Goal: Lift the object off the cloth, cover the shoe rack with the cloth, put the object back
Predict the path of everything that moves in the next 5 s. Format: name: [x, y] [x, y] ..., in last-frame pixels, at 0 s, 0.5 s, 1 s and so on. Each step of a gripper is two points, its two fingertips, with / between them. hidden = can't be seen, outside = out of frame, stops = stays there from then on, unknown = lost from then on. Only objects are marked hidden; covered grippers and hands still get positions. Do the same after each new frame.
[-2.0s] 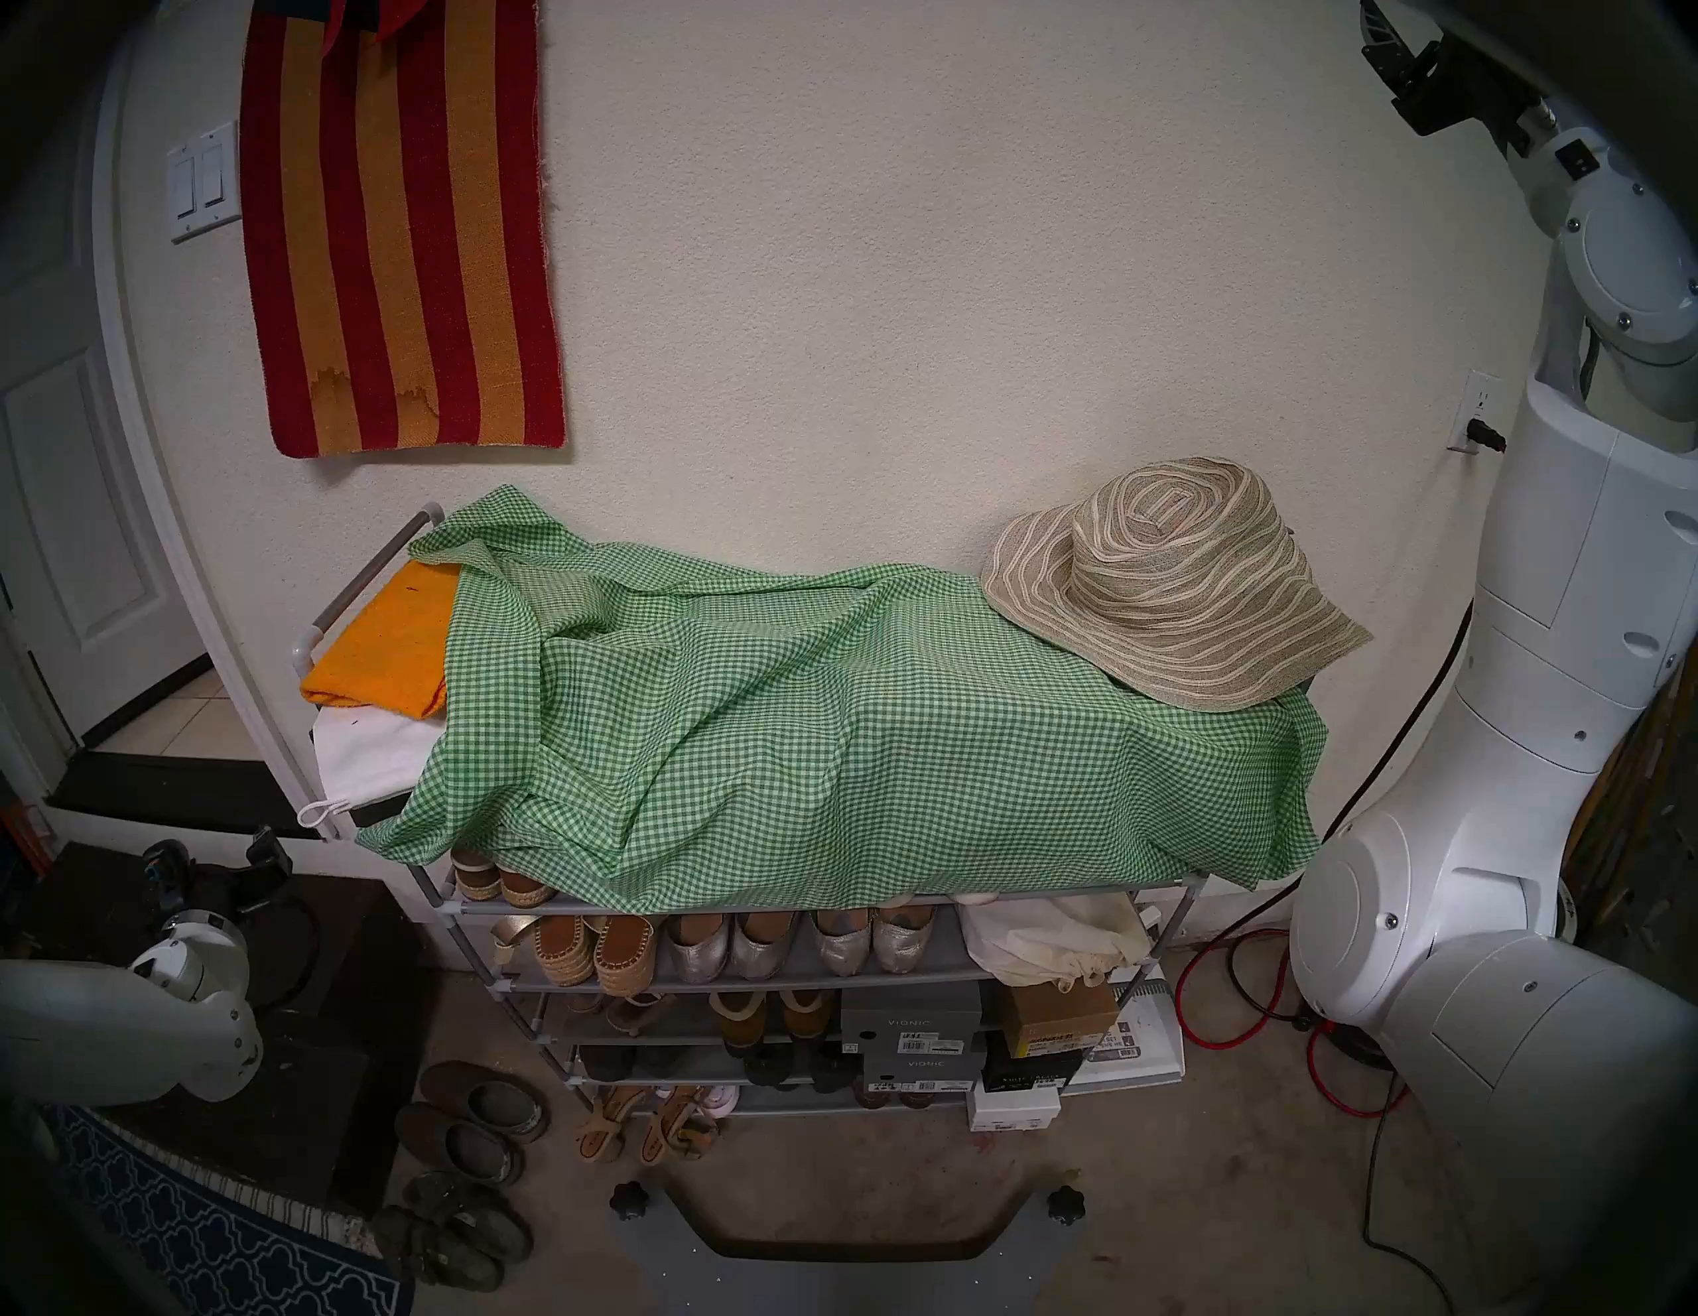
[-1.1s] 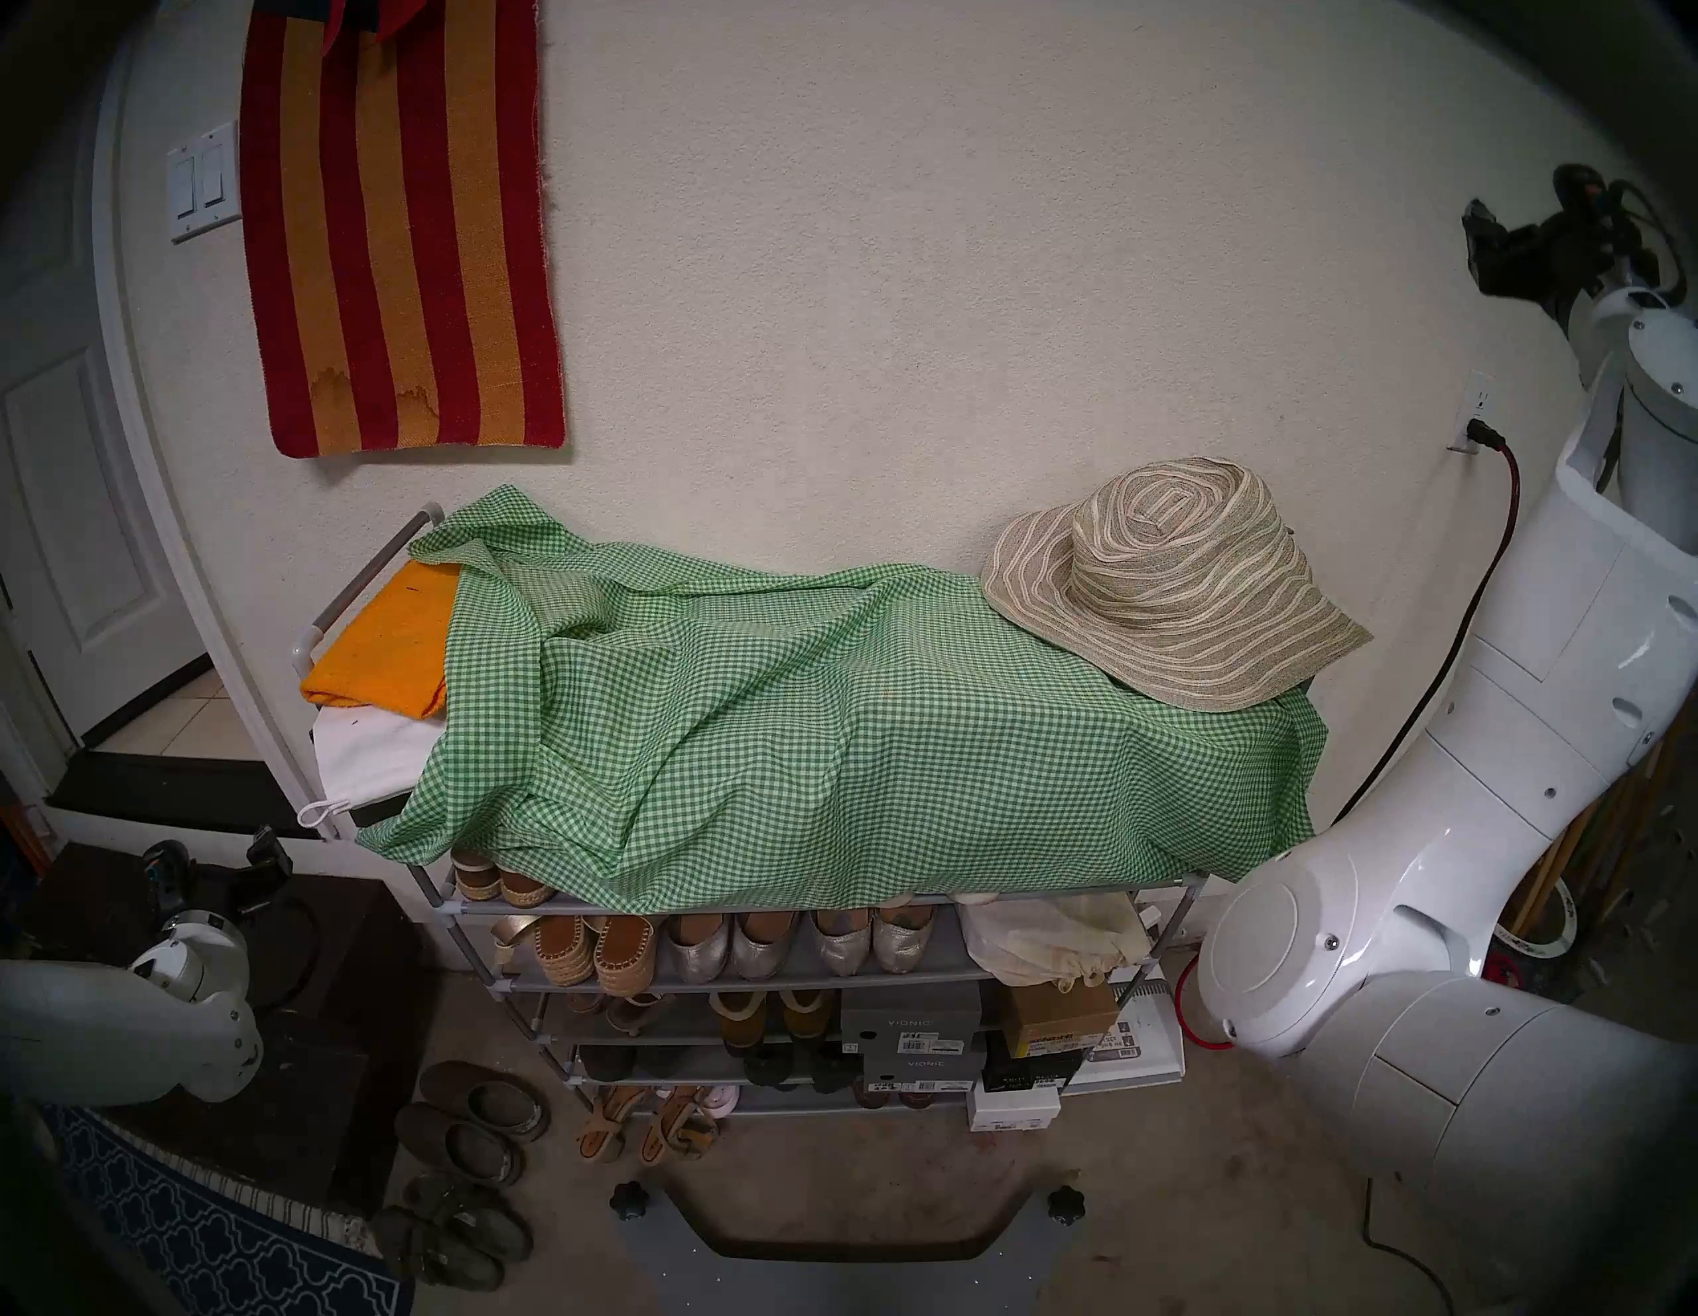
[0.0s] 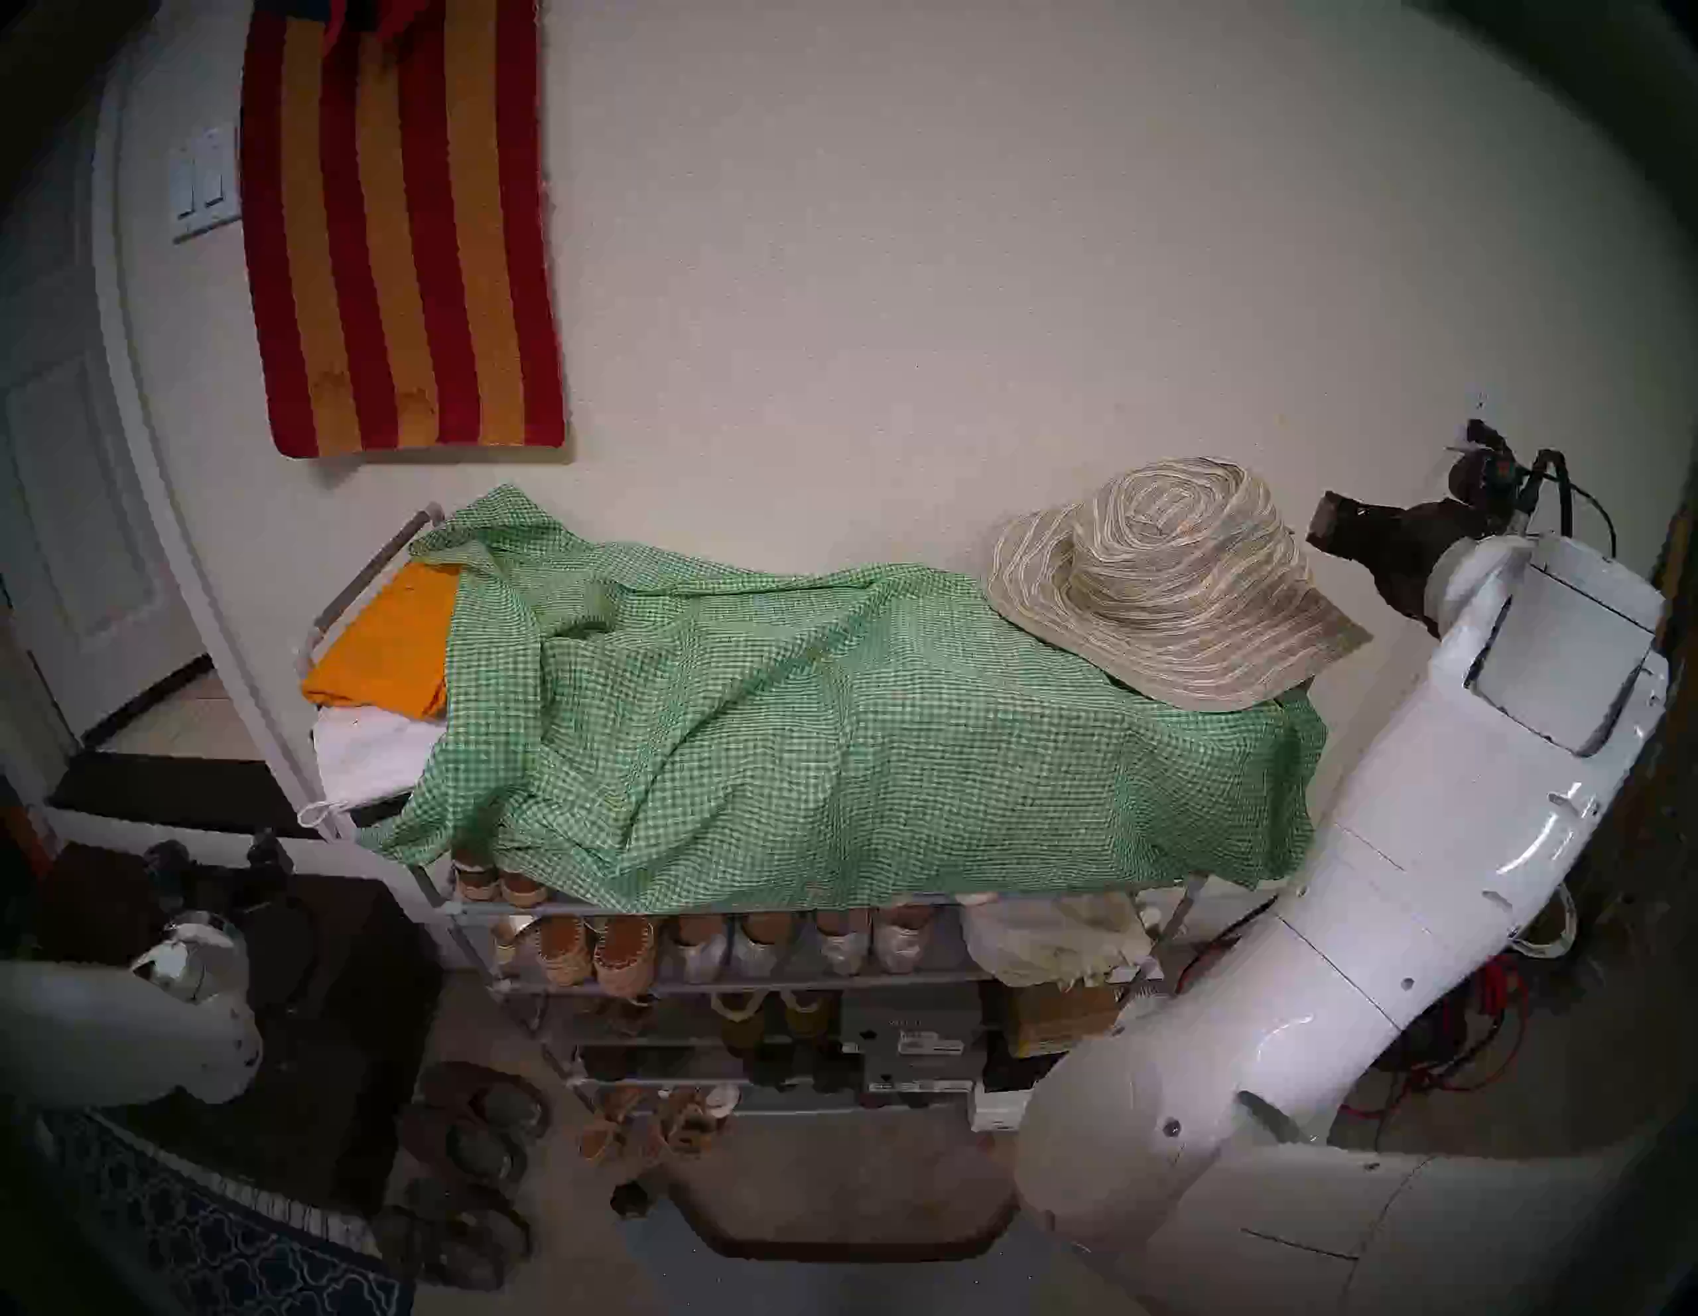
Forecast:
robot's right gripper: [1414, 513]/[1325, 486] [1402, 514]/[1313, 484] [1398, 513]/[1310, 482] [1358, 495]/[1348, 491] [1380, 514]/[1293, 483] [1297, 509]/[1212, 486] [1283, 554]/[1201, 535] [1283, 549]/[1200, 532] [1218, 520]/[1215, 520] [1231, 507]/[1153, 490] [1226, 512]/[1216, 508]

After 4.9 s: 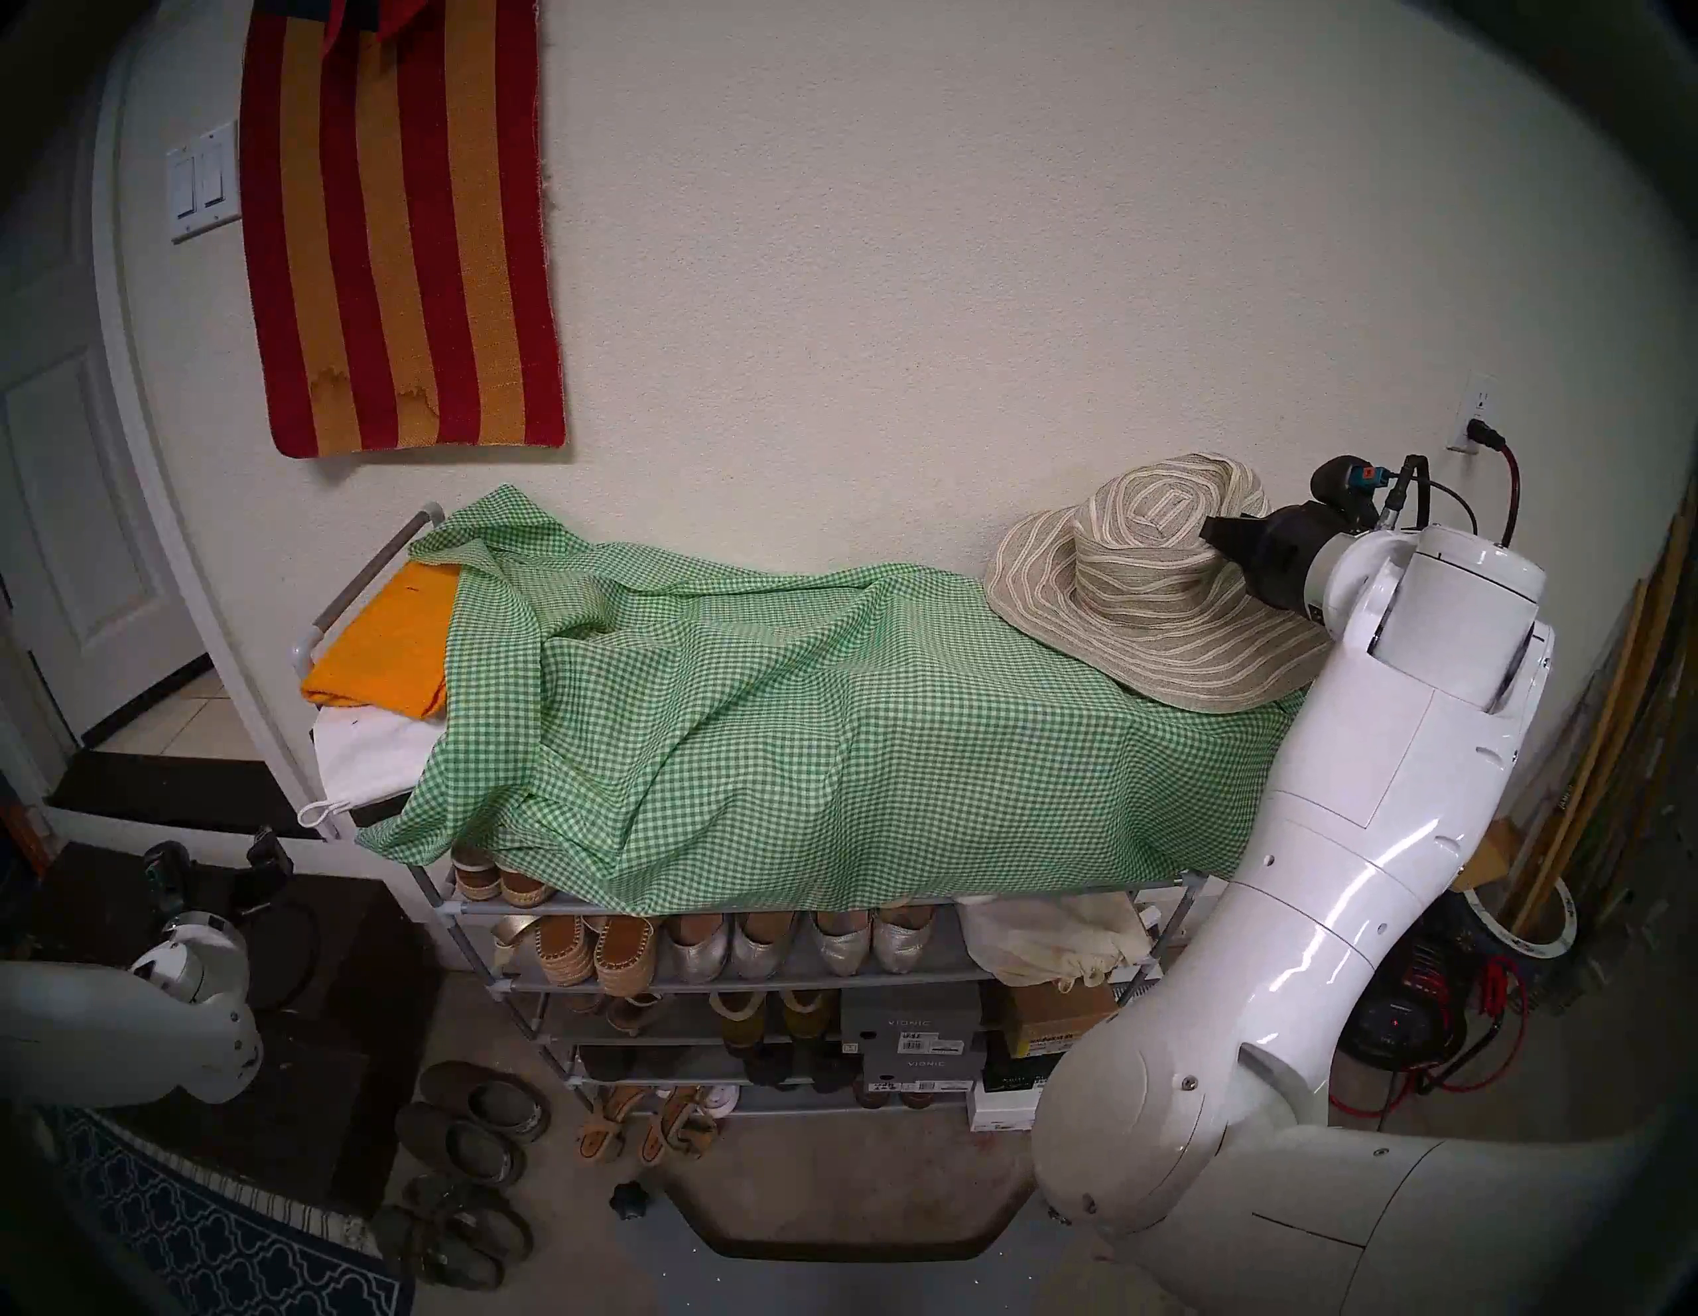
striped beige sun hat: [1173, 584] [1183, 568] [1313, 461] [1442, 353] [1511, 332] [1530, 400] [1591, 456] [1628, 475] [1628, 475] [1620, 469] [1612, 464]
robot's left gripper: [197, 887]/[262, 851] [197, 887]/[262, 851] [197, 887]/[262, 851] [197, 887]/[262, 852] [197, 887]/[262, 852] [197, 887]/[262, 852] [197, 887]/[262, 852] [197, 886]/[262, 851] [107, 731]/[160, 690] [85, 634]/[127, 592] outside
robot's right gripper: [1241, 513]/[1193, 499] [1251, 464]/[1249, 463] [1368, 229]/[1366, 228] outside stops

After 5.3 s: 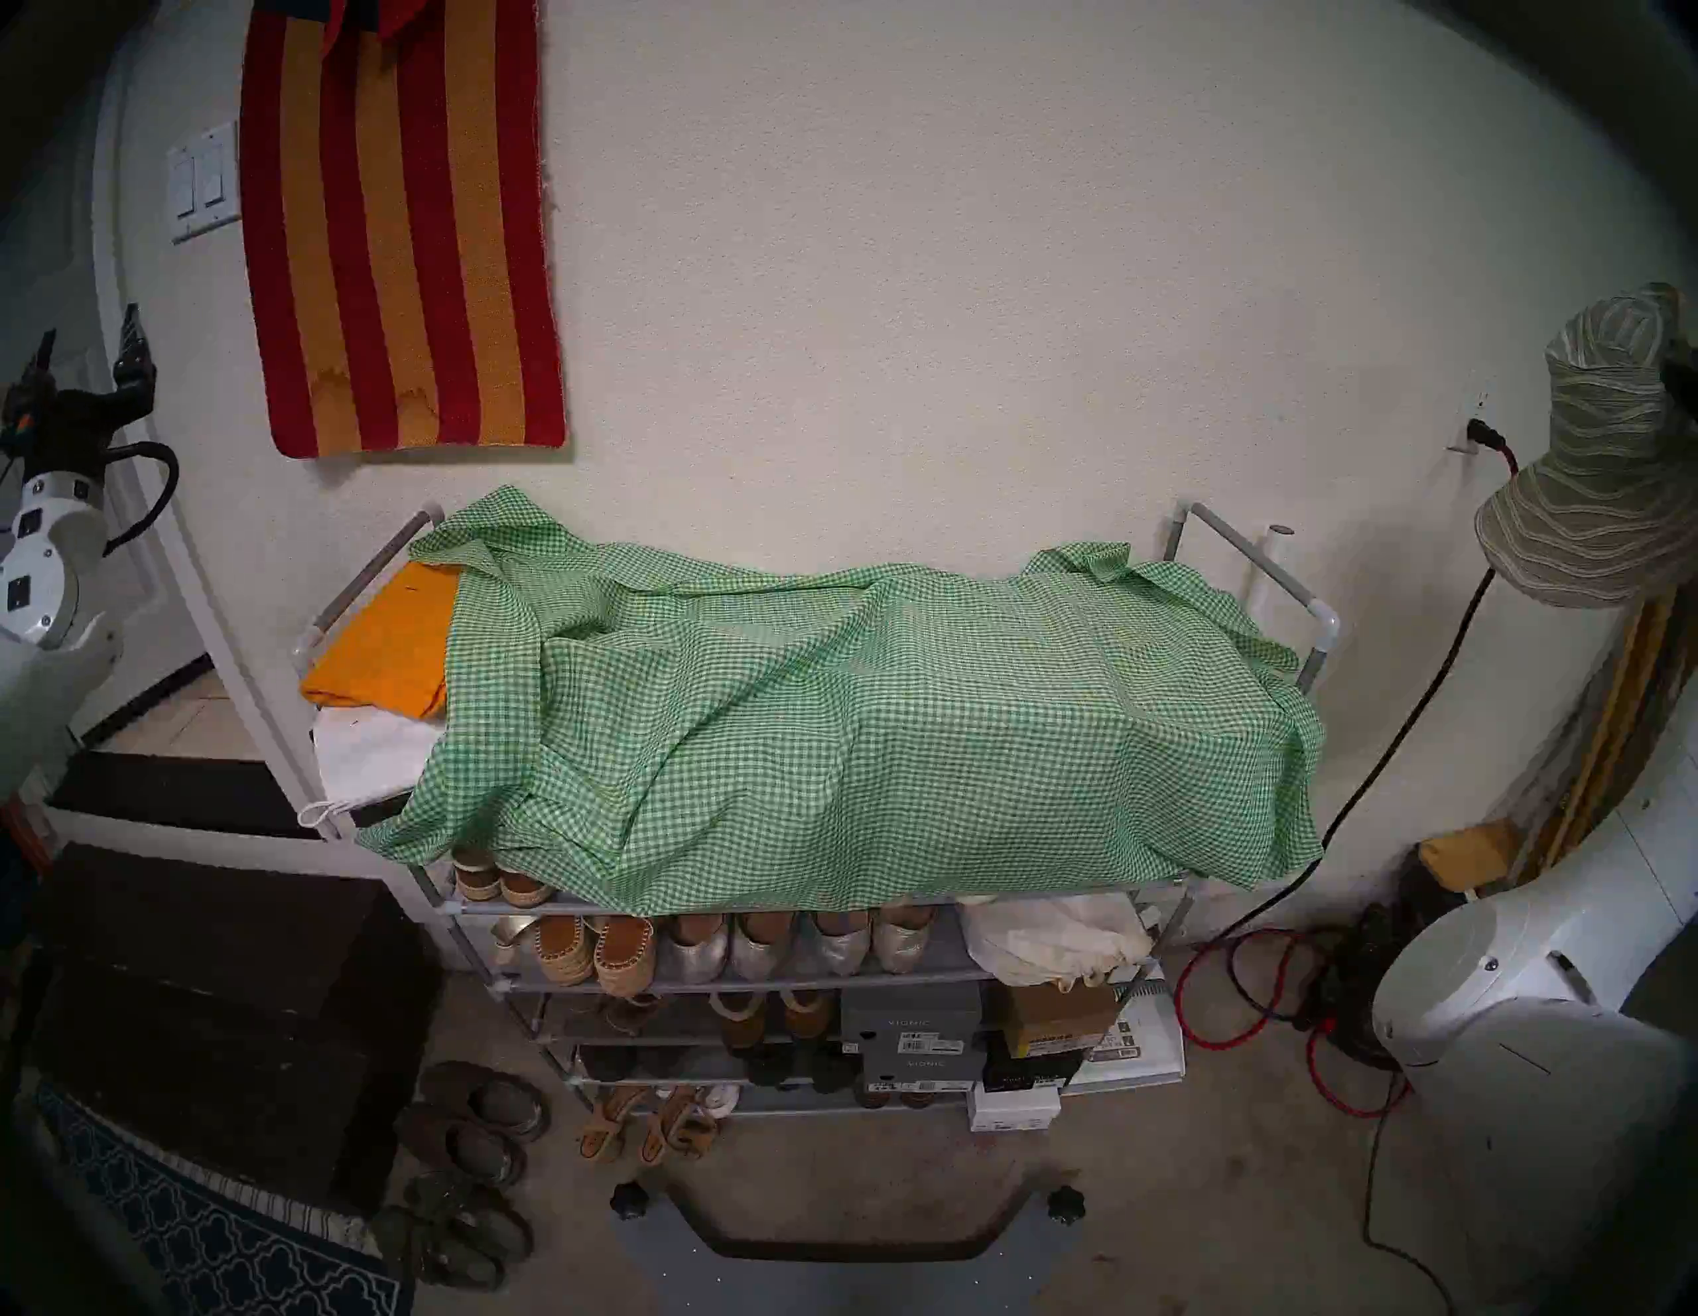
robot's left gripper: outside outside/[197, 286] outside/[228, 232] outside/[232, 248] [234, 305]/[313, 331] [334, 393]/[412, 430] [375, 511]/[447, 548] [378, 535]/[448, 573] [439, 565]/[504, 607] [474, 585]/[538, 624] [486, 584]/[547, 622]

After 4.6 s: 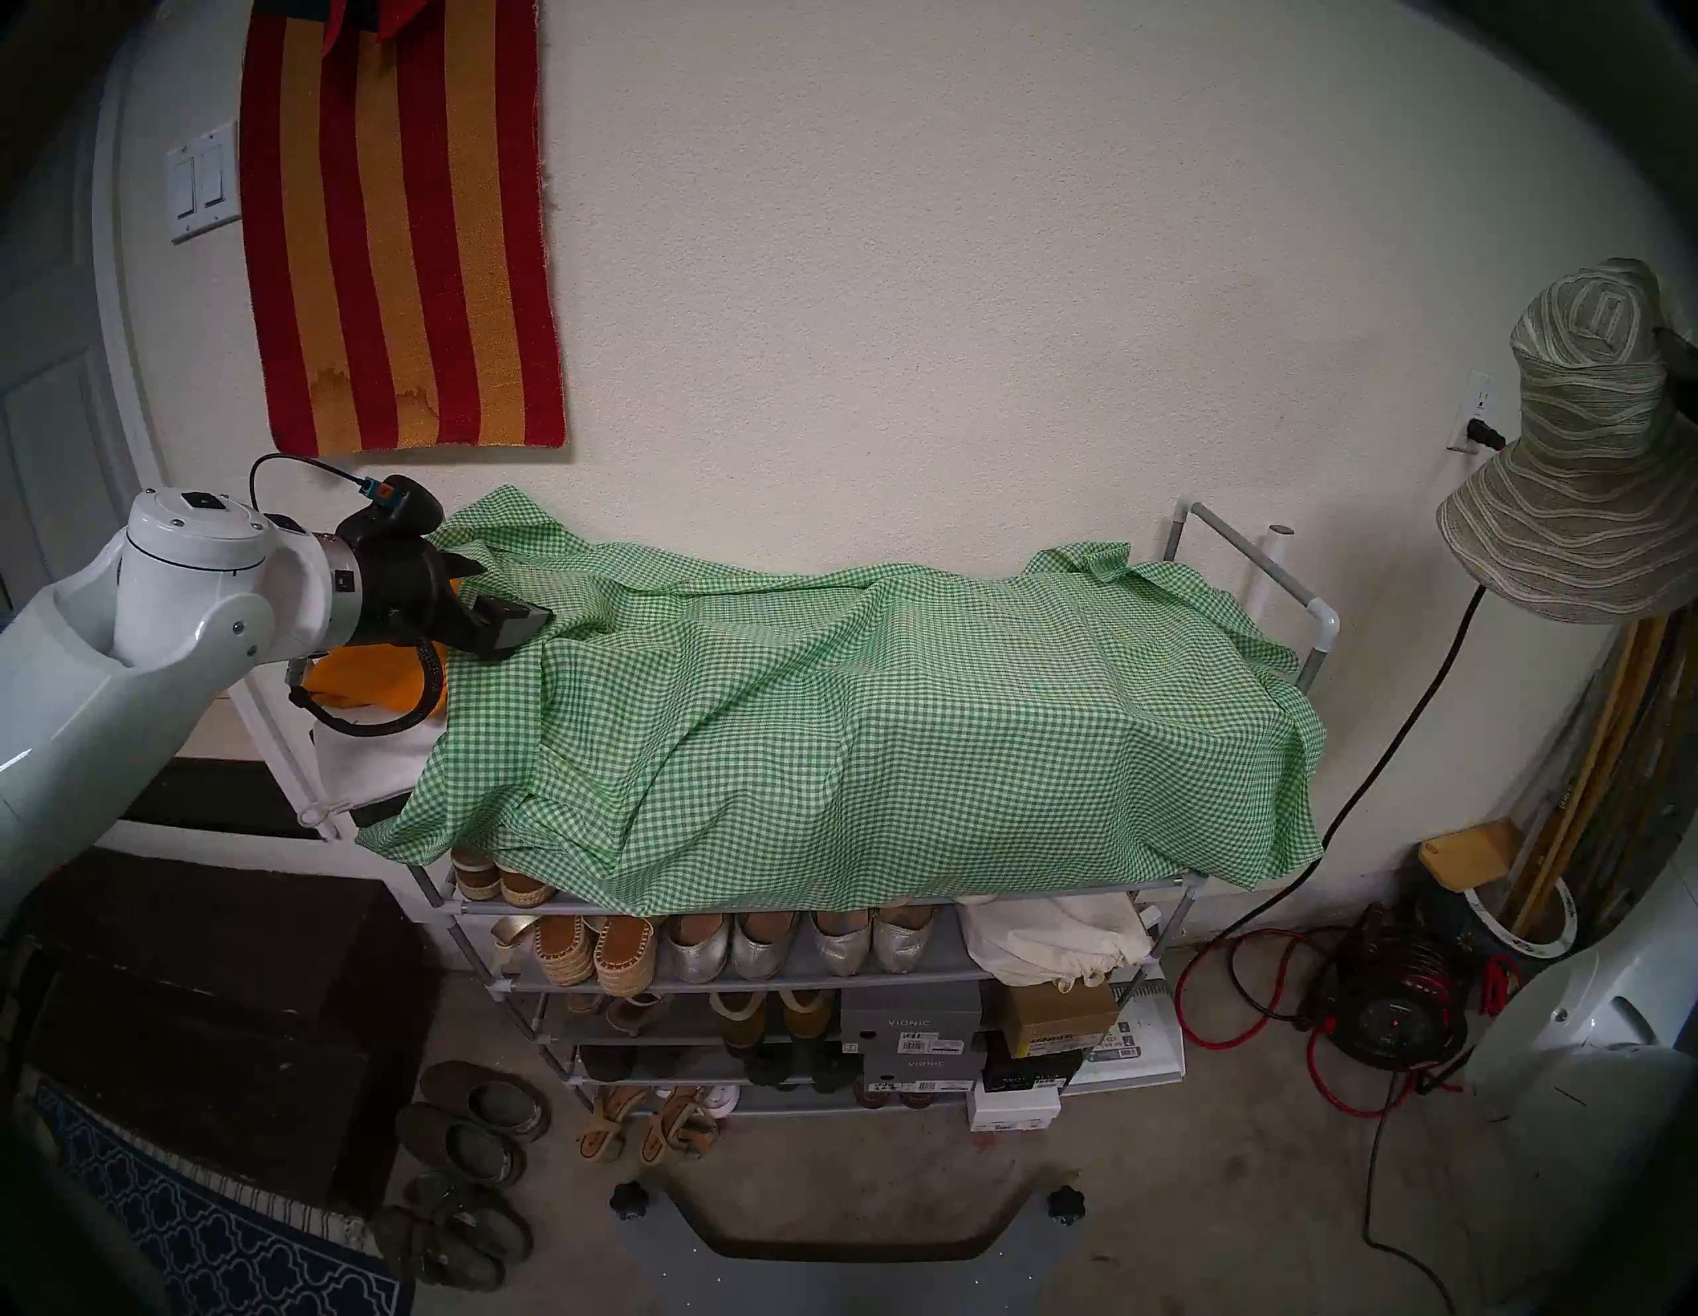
robot's left gripper: [479, 582]/[543, 620] [485, 586]/[546, 626] [494, 581]/[523, 602] [515, 522]/[518, 524] [474, 520]/[477, 523] [429, 549]/[431, 551] [425, 526]/[493, 579] [424, 517]/[493, 565] [468, 546]/[532, 594] [510, 572]/[570, 619] [535, 601]/[550, 612]

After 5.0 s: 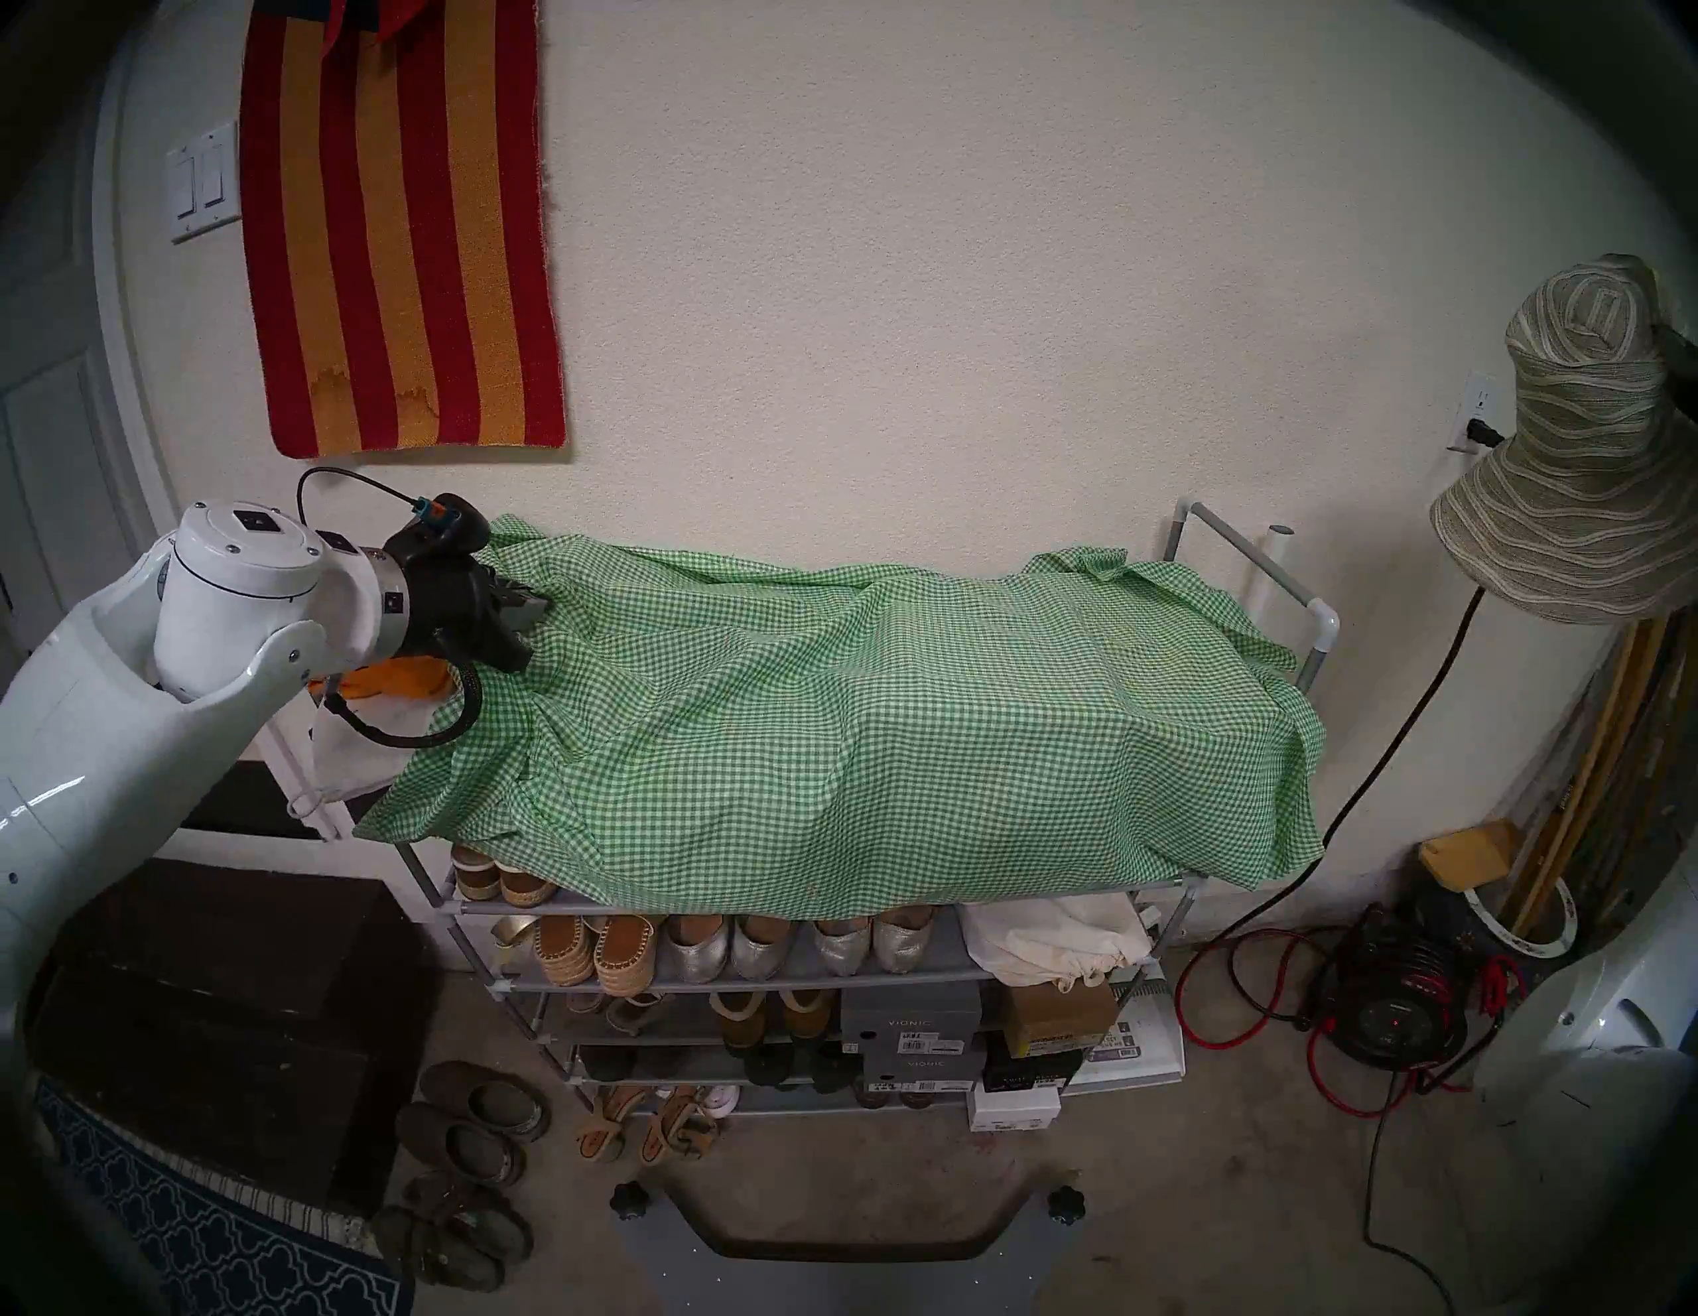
green checkered cloth: [841, 724] [838, 719] [808, 700] [777, 680] [766, 678] [784, 701] [807, 723] [848, 743] [854, 767] [832, 796] [802, 830]
robot's left gripper: [535, 601]/[550, 612] [551, 533]/[553, 536] [514, 469]/[517, 472] [443, 382]/[446, 385] [383, 357]/[386, 359] [482, 402]/[485, 405] [543, 517]/[546, 520] [663, 778]/[664, 781] [693, 1011]/[694, 1014] [606, 1149]/[607, 1153] [501, 1209]/[501, 1213]

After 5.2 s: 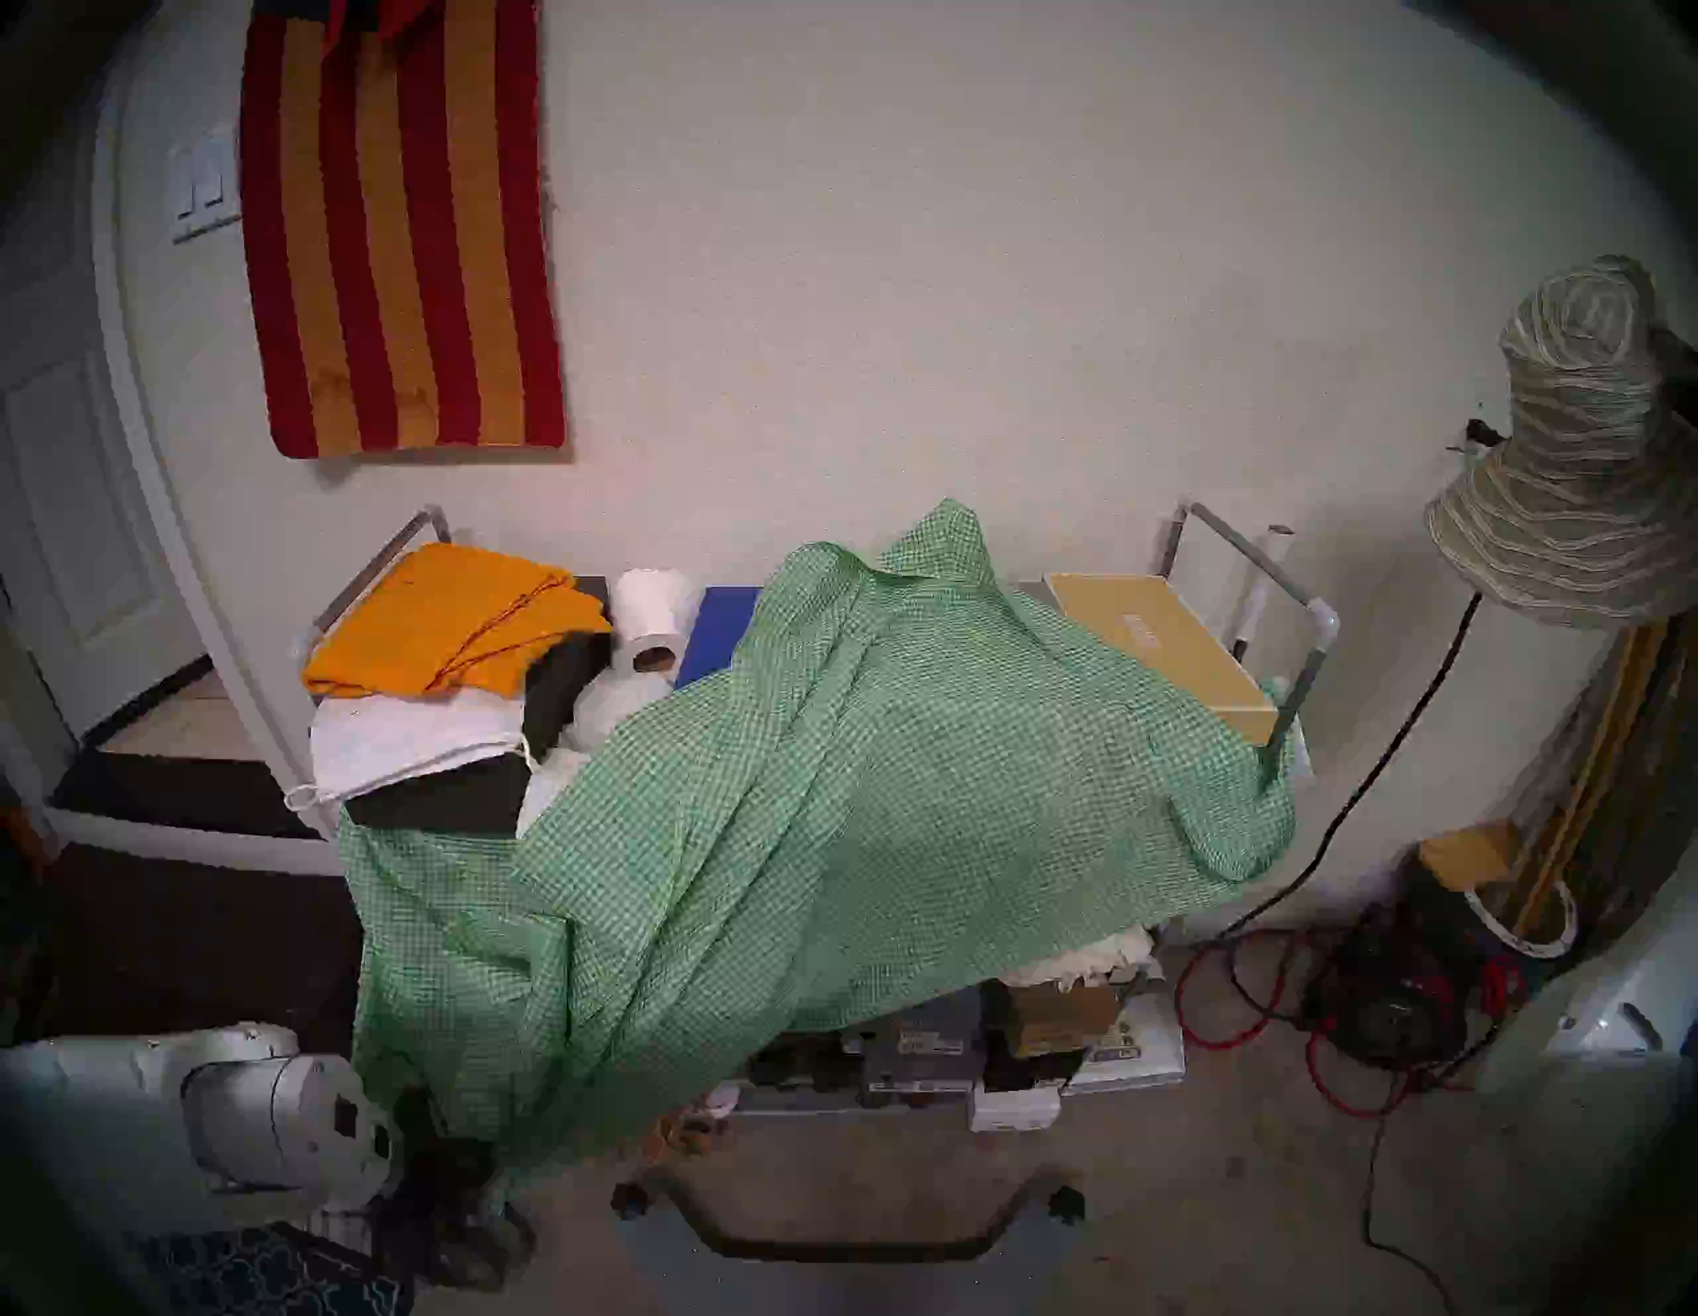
green checkered cloth: [791, 844] [769, 873] [752, 901] [759, 922] [757, 957] [763, 988] [793, 979] [817, 971] stops
robot's left gripper: [483, 1213]/[483, 1216] [442, 1206]/[442, 1209] [426, 1227]/[427, 1230] [447, 1230]/[448, 1232] [463, 1242]/[464, 1244] [449, 1284]/outside [411, 1220]/[463, 1262] [328, 1076]/[388, 1102] [281, 968]/[350, 980] [234, 953]/[306, 957] [216, 971]/[287, 972]

